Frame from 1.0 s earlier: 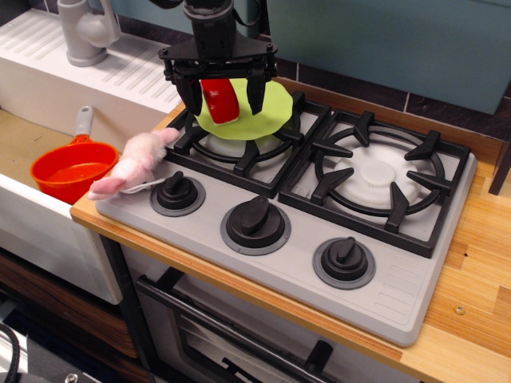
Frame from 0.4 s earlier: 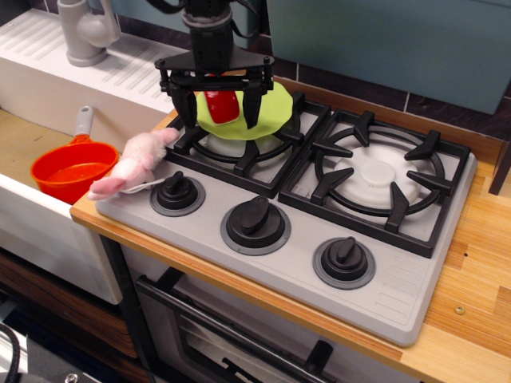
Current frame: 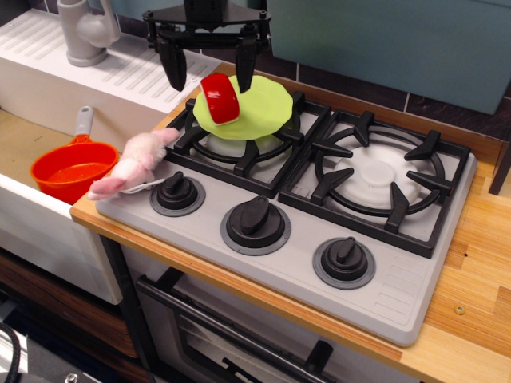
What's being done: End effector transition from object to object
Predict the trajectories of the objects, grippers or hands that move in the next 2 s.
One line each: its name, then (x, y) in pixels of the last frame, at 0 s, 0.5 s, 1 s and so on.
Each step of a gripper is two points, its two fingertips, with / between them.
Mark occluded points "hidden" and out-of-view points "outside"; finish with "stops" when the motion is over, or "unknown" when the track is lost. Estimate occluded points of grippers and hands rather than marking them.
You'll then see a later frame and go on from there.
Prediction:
black gripper: (179, 91)/(244, 93) (131, 115)/(196, 114) (108, 148)/(166, 151) (107, 160)/(165, 162) (106, 172)/(163, 173)

